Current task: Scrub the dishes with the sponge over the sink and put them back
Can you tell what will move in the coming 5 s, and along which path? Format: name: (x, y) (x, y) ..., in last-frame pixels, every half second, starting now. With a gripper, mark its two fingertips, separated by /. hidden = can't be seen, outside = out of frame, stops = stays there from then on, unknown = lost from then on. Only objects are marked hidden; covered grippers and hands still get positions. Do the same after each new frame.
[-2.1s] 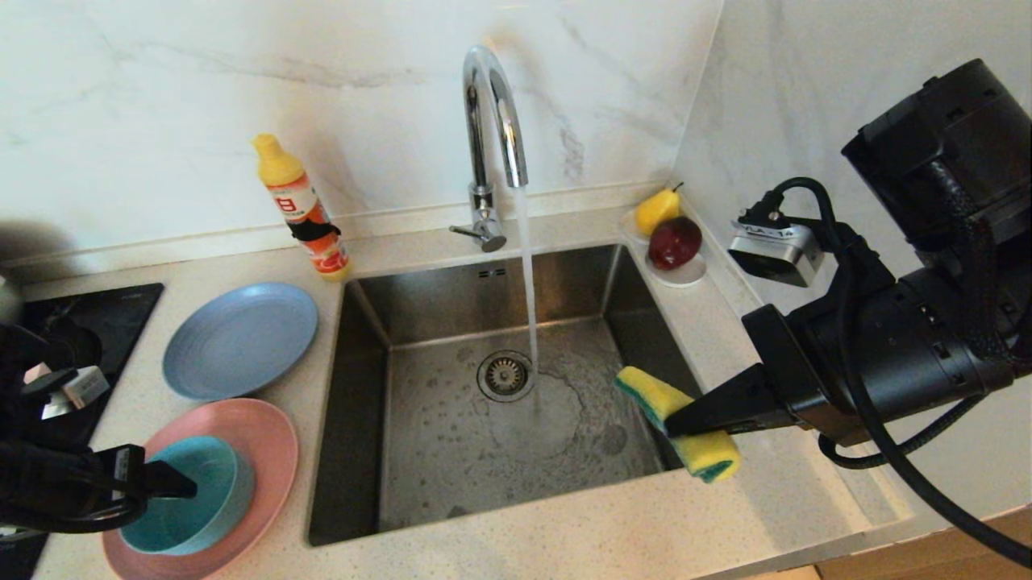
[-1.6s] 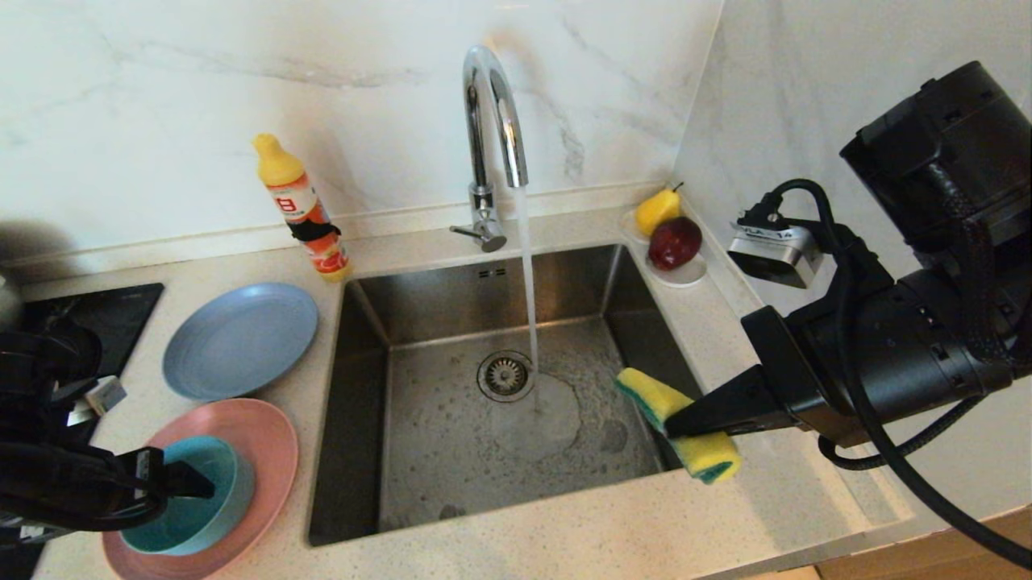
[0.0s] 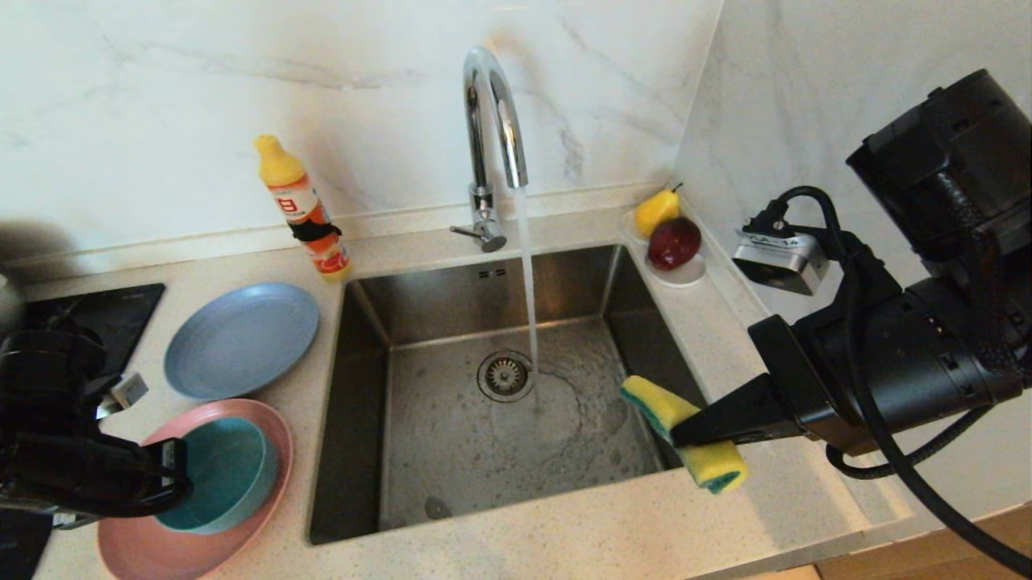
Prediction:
teal bowl: (213, 477) (192, 458) (160, 403) (253, 380) (345, 358) (436, 337) (483, 340) (503, 343) (516, 340) (515, 344) (490, 321)
yellow and green sponge: (684, 433) (684, 434) (684, 435) (690, 434) (696, 433) (701, 432) stops
robot's left gripper: (170, 498)/(173, 497) (145, 485)/(148, 484) (106, 424)/(109, 423) (113, 340)/(116, 339) (272, 319)/(275, 318) (399, 349)/(401, 348) (449, 353)/(451, 353) (466, 354)/(468, 353) (481, 353)/(483, 352) stops
robot's right gripper: (682, 435)/(684, 436) (682, 434)/(683, 435) (682, 437)/(684, 438) (684, 437)/(686, 437) (687, 435)/(689, 435) (700, 435)/(701, 436) (700, 432)/(701, 433) (702, 432)/(704, 433) stops

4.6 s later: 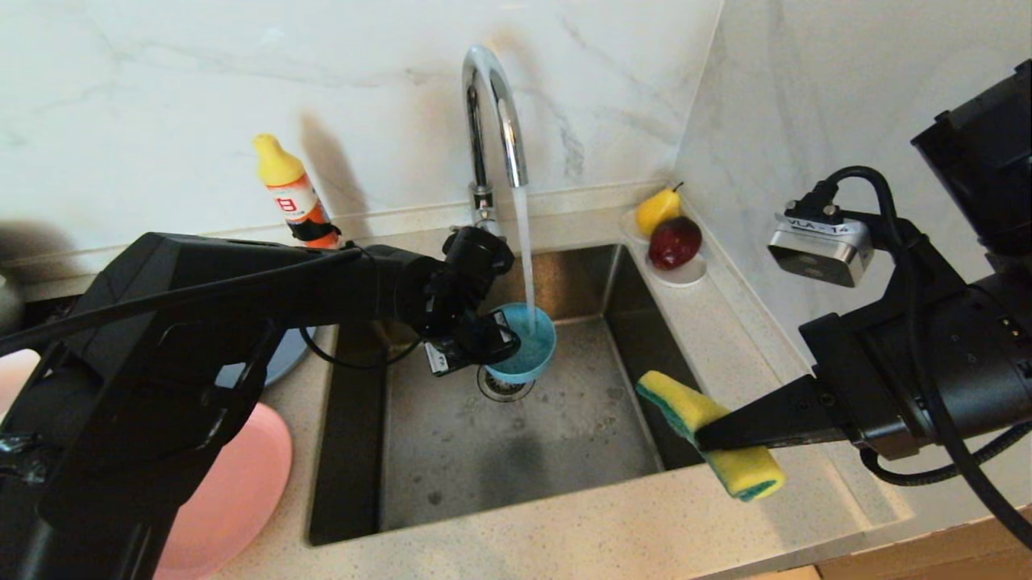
teal bowl: (514, 345) (484, 315) (454, 284) (423, 244) (396, 206) (372, 198) (364, 231) (393, 325) (427, 414) (476, 373) (486, 386)
yellow and green sponge: (711, 435) (705, 437) (699, 439) (693, 445) (695, 455) (699, 461) (695, 462) (662, 451) (603, 440) (540, 497) (535, 470)
robot's left gripper: (480, 356)/(482, 355) (473, 354)/(475, 353) (419, 300)/(421, 300) (381, 254)/(384, 253) (352, 193)/(355, 192) (328, 178)/(331, 178) (318, 197)/(321, 197) (357, 307)/(360, 307) (395, 386)/(397, 387) (437, 347)/(439, 348) (451, 358)/(453, 359)
robot's right gripper: (708, 437)/(709, 437) (708, 439)/(709, 439) (698, 438)/(699, 438) (692, 450)/(694, 451) (695, 457)/(696, 457) (698, 463)/(700, 464) (699, 465)/(701, 465) (662, 448)/(664, 448) (599, 443)/(601, 443) (537, 498)/(539, 498) (522, 468)/(524, 468)

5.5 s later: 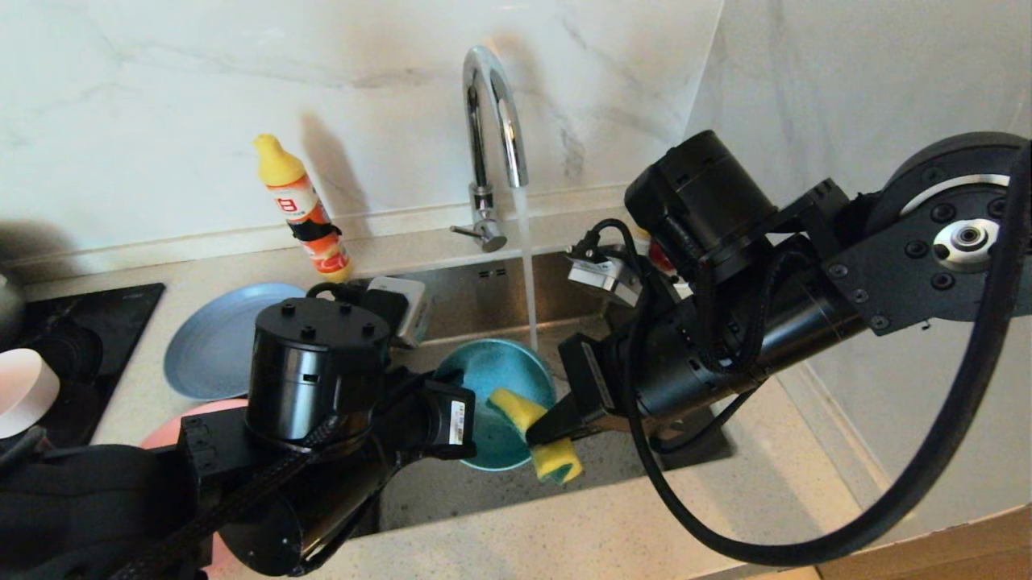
teal bowl: (493, 404) (500, 412) (502, 424) (503, 425) (503, 420) (504, 409) (504, 395) stops
yellow and green sponge: (535, 435) (522, 420) (514, 405) (528, 402) (545, 410) (539, 426) (521, 445) (517, 445) (529, 422) (537, 396) (545, 369)
robot's left gripper: (450, 374)/(452, 374) (459, 380)/(461, 380) (463, 392)/(466, 393) (462, 389)/(464, 390) (461, 385)/(464, 386) (459, 375)/(461, 376) (457, 357)/(460, 358) stops
robot's right gripper: (535, 434)/(537, 434) (525, 420)/(526, 420) (511, 398)/(512, 398) (534, 391)/(535, 391) (562, 405)/(564, 406) (549, 429)/(550, 429) (524, 461)/(526, 461) (495, 470)/(497, 470) (524, 428)/(525, 428) (553, 386)/(555, 386) (554, 364)/(555, 365)

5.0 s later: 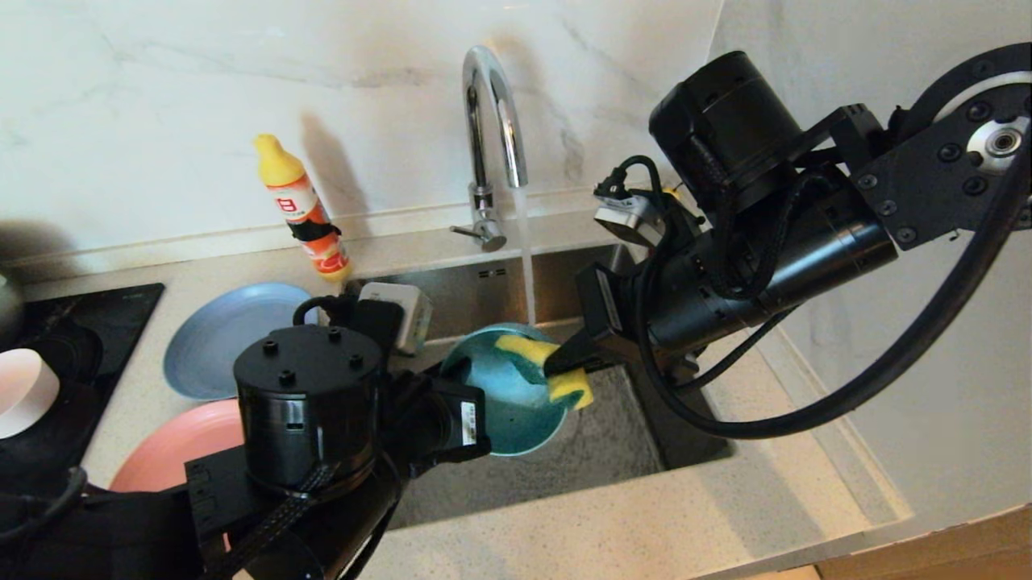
teal bowl: (506, 390) (505, 389) (503, 388) (499, 387) (494, 385) (490, 383) (494, 374) (497, 365) (501, 357) (506, 345) (506, 335)
yellow and green sponge: (545, 369) (533, 392) (521, 416) (552, 389) (582, 362) (612, 338) (632, 352) (652, 366) (669, 380) (670, 387) (669, 392)
robot's left gripper: (457, 363)/(460, 363) (457, 365)/(460, 365) (456, 360)/(459, 360) (453, 358)/(456, 359) (448, 359)/(451, 359) (443, 356)/(446, 356) (430, 379)/(433, 379) (449, 374)/(451, 373) (462, 368)/(464, 368) (466, 358)/(468, 357) (472, 347)/(474, 347)
robot's right gripper: (554, 364)/(555, 365) (526, 380)/(527, 380) (522, 416)/(524, 416) (544, 414)/(546, 415) (578, 365)/(579, 366) (612, 334)/(613, 335) (642, 355)/(643, 355) (663, 369)/(665, 370) (669, 384)/(670, 385) (669, 388)/(671, 388) (667, 394)/(668, 395)

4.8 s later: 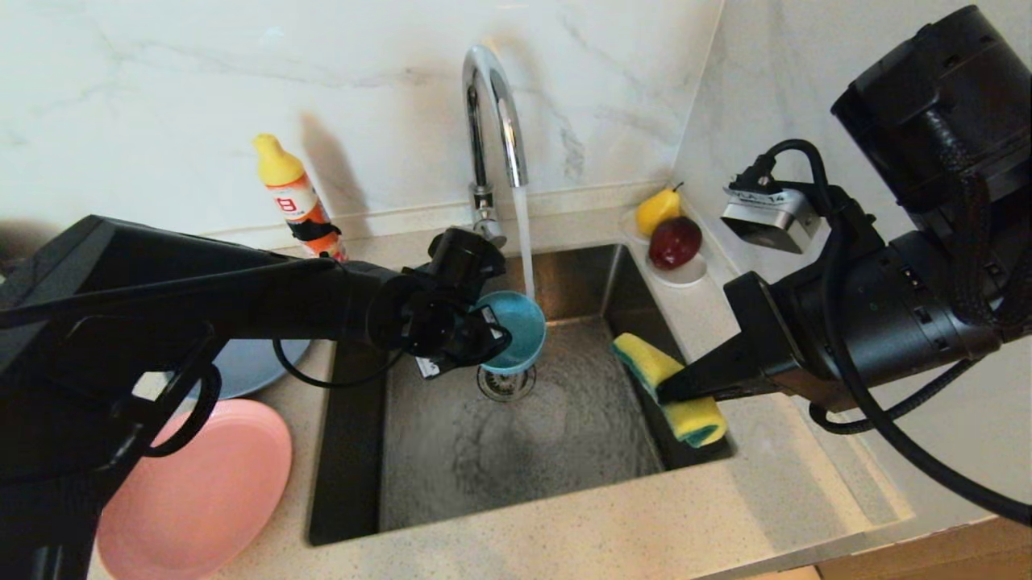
teal bowl: (505, 333) (508, 337) (506, 342) (503, 337) (474, 322) (432, 289) (405, 234) (382, 208) (377, 216) (371, 229) (326, 277)
yellow and green sponge: (669, 390) (669, 394) (671, 395) (669, 392) (672, 398) (674, 411) (671, 409) (675, 412) (678, 412) stops
robot's left gripper: (469, 349)/(471, 348) (473, 351)/(475, 350) (470, 356)/(472, 355) (469, 352)/(471, 352) (432, 337)/(435, 336) (389, 294)/(391, 294) (359, 228)/(362, 228) (334, 195)/(337, 195) (324, 179)/(328, 179) (325, 209)/(328, 210) (290, 270)/(293, 270)
robot's right gripper: (668, 393)/(669, 393) (668, 398)/(670, 398) (669, 397)/(671, 397) (668, 393)/(670, 394) (672, 400)/(674, 401) (674, 415)/(675, 415) (670, 412)/(672, 412) (674, 415)/(676, 416) (673, 416)/(674, 417) (680, 417)/(681, 418) (684, 417)/(685, 417)

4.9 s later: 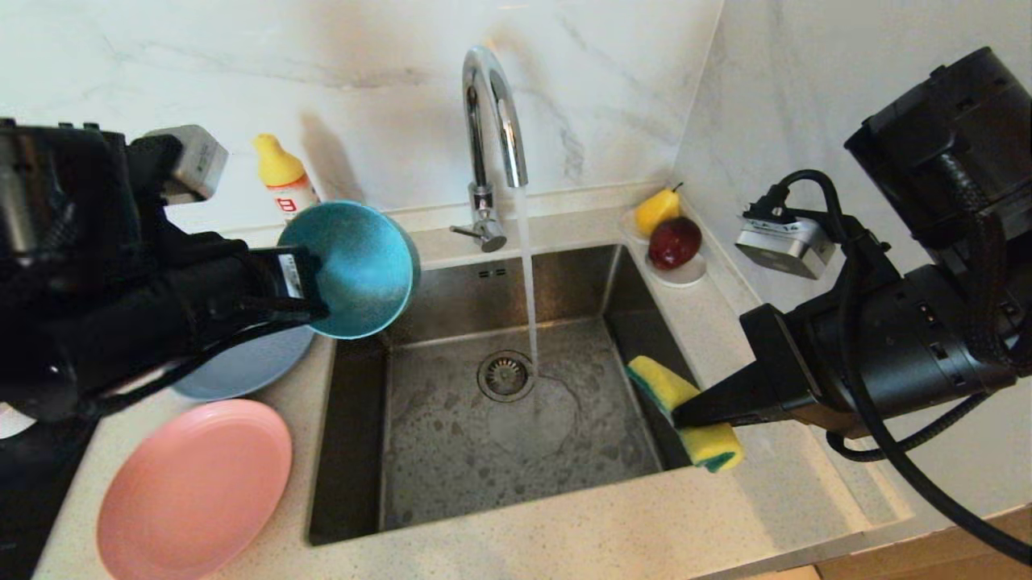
teal bowl: (348, 271) (185, 313) (27, 317) (0, 387) hidden hidden hidden hidden hidden hidden hidden
yellow and green sponge: (685, 412) (687, 414) (684, 416) (679, 427) (670, 426) stops
robot's left gripper: (305, 265)/(308, 264) (135, 339)/(138, 338) outside outside outside outside outside outside outside outside outside
robot's right gripper: (684, 416)/(685, 417) (686, 418)/(688, 419) (683, 420)/(684, 420) (676, 429)/(678, 429) (671, 430)/(673, 430) stops

